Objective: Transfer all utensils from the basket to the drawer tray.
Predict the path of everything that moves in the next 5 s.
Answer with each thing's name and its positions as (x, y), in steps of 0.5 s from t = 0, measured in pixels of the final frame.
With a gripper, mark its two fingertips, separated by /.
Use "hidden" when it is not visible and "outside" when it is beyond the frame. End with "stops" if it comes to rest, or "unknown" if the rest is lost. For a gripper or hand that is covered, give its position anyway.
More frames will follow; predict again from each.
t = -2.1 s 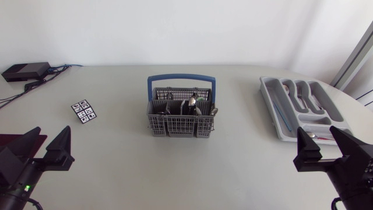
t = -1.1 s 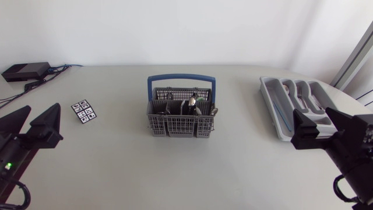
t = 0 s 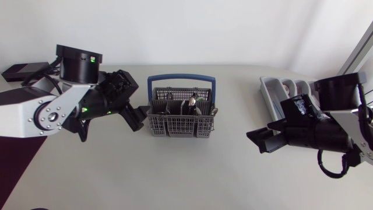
small metal spoon: (160, 120) (160, 120) (160, 120) (160, 119) (160, 117) (158, 106) (161, 98) (183, 101) (205, 105) (209, 107) (209, 108)
robot's left gripper: (137, 87)/(152, 108) (153, 100)/(158, 118) (159, 102)/(162, 115) (161, 107)/(163, 116) (163, 109)/(164, 111) (161, 104)/(161, 104) (152, 76)/(152, 76) (174, 72)/(174, 72) (203, 90)/(203, 90) (199, 87)/(199, 87) (198, 86)/(198, 86)
robot's right gripper: (246, 136)/(268, 127) (246, 141)/(268, 128) (245, 140)/(267, 128) (245, 142)/(267, 129) (244, 144)/(266, 131) (243, 145)/(265, 131) (243, 142)/(266, 127) (241, 139)/(265, 119) (214, 117)/(237, 97) (197, 113)/(214, 98) (201, 107)/(206, 103)

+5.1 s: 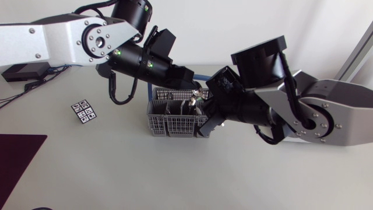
small metal spoon: (209, 109) (207, 110) (208, 116) (243, 122) (280, 126) (303, 130) (327, 135) (325, 135) (323, 135) hidden hidden
robot's left gripper: (197, 87)/(197, 87) (197, 88)/(197, 88) (194, 81)/(204, 82) (174, 50)/(188, 51) (184, 67)/(199, 73) (192, 80)/(206, 89) (193, 81)/(207, 92) (193, 84)/(203, 100) (198, 92)/(203, 112) (201, 90)/(196, 108) (203, 100)/(197, 111)
robot's right gripper: (202, 107)/(205, 104) (202, 105)/(203, 105) (200, 115)/(201, 114) (238, 122)/(239, 121) (289, 128)/(289, 127) (319, 132)/(319, 132) (322, 136)/(324, 131) (324, 122)/(330, 109) (283, 133)/(289, 117) (264, 143)/(269, 123) (252, 147)/(257, 128)

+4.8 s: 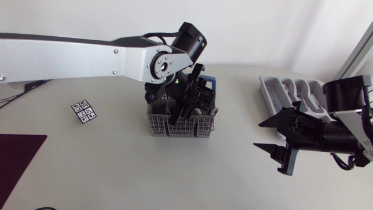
small metal spoon: (201, 118) (201, 118) hidden hidden (202, 117) (202, 117) (202, 117) (202, 117) (202, 117) (202, 117) (205, 107)
robot's left gripper: (203, 98)/(196, 111) (201, 101)/(196, 108) (200, 106)/(195, 113) (201, 108)/(196, 114) (201, 104)/(196, 111) (200, 104)/(194, 110) (210, 89)/(204, 103) (191, 80)/(189, 97) (184, 88)/(184, 105) (182, 91)/(183, 108) (182, 91)/(183, 108)
robot's right gripper: (253, 146)/(259, 127) (250, 146)/(256, 126) (249, 147)/(255, 128) (248, 151)/(254, 132) (246, 153)/(252, 134) (242, 153)/(248, 134) (228, 127)/(237, 112) (200, 113)/(210, 105) (198, 113)/(204, 110) (200, 113)/(201, 113) (203, 101)/(203, 101)

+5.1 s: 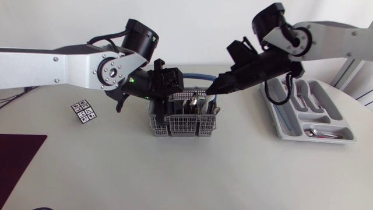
small metal spoon: (206, 104) (256, 86) (310, 110) (328, 126) (326, 134) stops
small metal spoon: (211, 117) (211, 117) (211, 117) (211, 117) (211, 117) (211, 117) (211, 117) (211, 117) (210, 114) (209, 111) (244, 110)
robot's left gripper: (183, 90)/(184, 108) (191, 89)/(192, 109) (194, 91)/(196, 112) (195, 91)/(197, 112) (195, 91)/(198, 112) (195, 91)/(198, 113) (190, 90)/(194, 111) (185, 83)/(193, 102) (183, 83)/(191, 101) stops
robot's right gripper: (207, 94)/(207, 94) (262, 74)/(262, 74) (313, 108)/(313, 108) (330, 122)/(330, 122) (317, 119)/(328, 119) (264, 104)/(273, 106) (230, 105)/(237, 108) (215, 109)/(220, 111) (213, 110)/(215, 110) (212, 106)/(212, 106) (227, 84)/(227, 84)

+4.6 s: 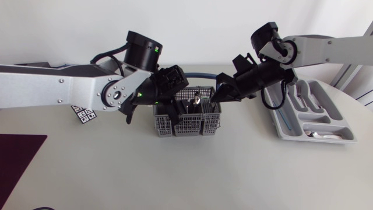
small metal spoon: (209, 110) (252, 110) (296, 111) (317, 117) (323, 127) (328, 135) stops
robot's left gripper: (182, 85)/(191, 103) (181, 84)/(189, 103) (178, 83)/(187, 101) (178, 83)/(187, 101) (179, 84)/(187, 103) (175, 77)/(184, 97) (161, 89)/(167, 109) (159, 88)/(163, 109) (154, 93)/(159, 112) stops
robot's right gripper: (211, 102)/(212, 102) (240, 80)/(240, 80) (289, 104)/(289, 104) (322, 119)/(322, 119) (314, 125)/(322, 126) (278, 105)/(289, 104) (230, 103)/(240, 100) (191, 111)/(201, 107) (175, 108)/(182, 105) (174, 112)/(179, 110) (177, 112)/(178, 111)

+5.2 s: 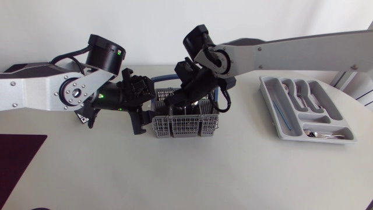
small metal spoon: (174, 113) (177, 97) (246, 102) (318, 122) (328, 128) (326, 134) stops
robot's left gripper: (155, 94)/(159, 114) (157, 95)/(161, 115) (162, 97)/(167, 117) (173, 91)/(180, 111) (175, 93)/(181, 113) (175, 89)/(183, 108) (177, 80)/(188, 97) (187, 88)/(199, 102) (182, 96)/(190, 108) (182, 97)/(185, 102) (180, 100)/(180, 100)
robot's right gripper: (176, 106)/(176, 106) (175, 91)/(176, 90) (250, 92)/(250, 92) (318, 114)/(318, 114) (342, 121)/(342, 121) (322, 127)/(332, 127) (308, 108)/(324, 108) (291, 113)/(307, 113) (291, 114)/(307, 114) (289, 115)/(305, 115) (288, 116)/(304, 116)

